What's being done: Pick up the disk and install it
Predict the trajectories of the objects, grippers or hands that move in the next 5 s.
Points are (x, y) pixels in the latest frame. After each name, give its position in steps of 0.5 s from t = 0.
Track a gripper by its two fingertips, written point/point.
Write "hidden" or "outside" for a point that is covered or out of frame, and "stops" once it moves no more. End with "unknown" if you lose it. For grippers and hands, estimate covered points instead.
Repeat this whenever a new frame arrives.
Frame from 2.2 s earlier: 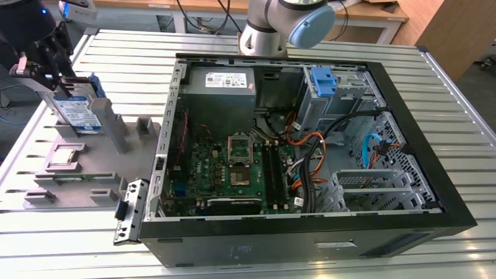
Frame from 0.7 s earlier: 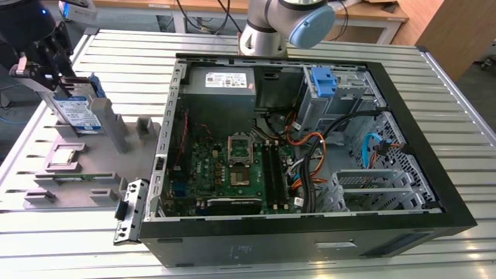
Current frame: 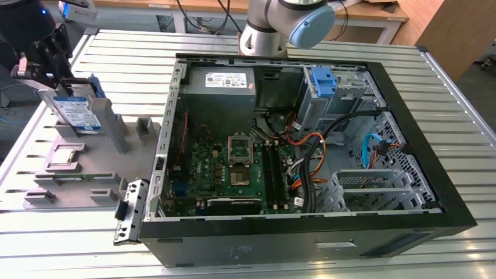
hard disk in blue caddy: (80, 106) (80, 106) (80, 106) (79, 105) (78, 104) (77, 102) (77, 101) (77, 101) (76, 99) (74, 97) (73, 96)
gripper: (73, 90)/(69, 100) (73, 90)/(69, 101) (73, 90)/(69, 101) (73, 90)/(68, 100) (71, 87)/(66, 97) (69, 83)/(64, 93) (69, 83)/(64, 93) (68, 83)/(64, 93) (68, 82)/(63, 92) (65, 78)/(60, 88) (65, 77)/(60, 88)

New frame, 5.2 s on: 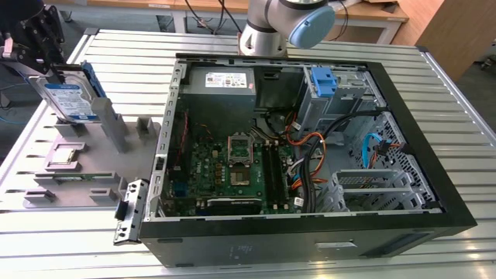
hard disk in blue caddy: (73, 95) (73, 95) (73, 95) (72, 95) (71, 93) (69, 90) (67, 87) (66, 84) (61, 78) (58, 73) (54, 66)
gripper: (65, 77)/(60, 88) (65, 77)/(60, 87) (64, 77)/(59, 87) (64, 77)/(59, 87) (64, 77)/(59, 87) (64, 76)/(59, 86) (61, 71)/(55, 81) (57, 65)/(51, 75) (52, 58)/(47, 68) (48, 50)/(42, 60) (43, 41)/(36, 52)

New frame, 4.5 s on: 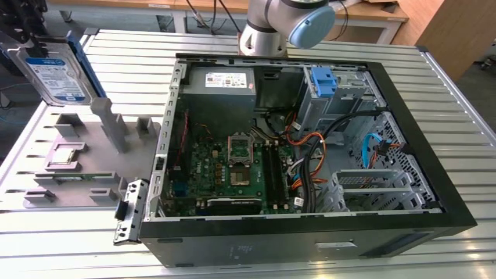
hard disk in blue caddy: (58, 73) (54, 66) (52, 62) (51, 61) (51, 60) (51, 60) (51, 60) (49, 58) (47, 54) (45, 51) (43, 49)
gripper: (48, 50)/(42, 60) (43, 41)/(36, 52) (40, 37)/(33, 47) (39, 36)/(33, 47) (39, 36)/(33, 47) (39, 36)/(32, 47) (39, 36)/(32, 46) (38, 34)/(31, 44) (35, 30)/(28, 40) (32, 25)/(25, 35) (31, 23)/(24, 33)

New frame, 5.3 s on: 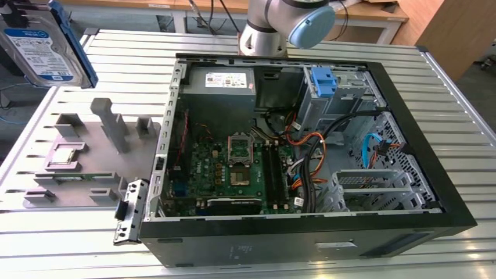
hard disk in blue caddy: (43, 49) (43, 47) (42, 47) (42, 47) (40, 43) (37, 37) (32, 30) (27, 22) (24, 17) stops
gripper: (31, 23)/(24, 33) (30, 21)/(22, 31) (29, 20)/(22, 30) (29, 20)/(22, 30) (27, 17)/(20, 27) (23, 10)/(15, 20) (17, 1)/(9, 11) outside/(2, 2) outside stops

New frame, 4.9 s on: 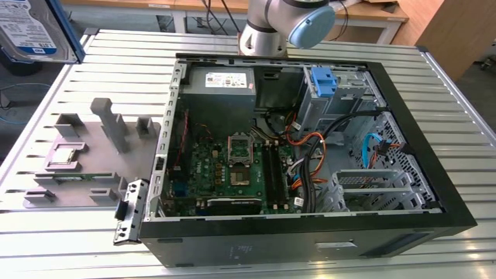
hard disk in blue caddy: (23, 16) (31, 17) (38, 17) (45, 17) (53, 17) (63, 17) (75, 18) (87, 19) (100, 19) (112, 19) (121, 19)

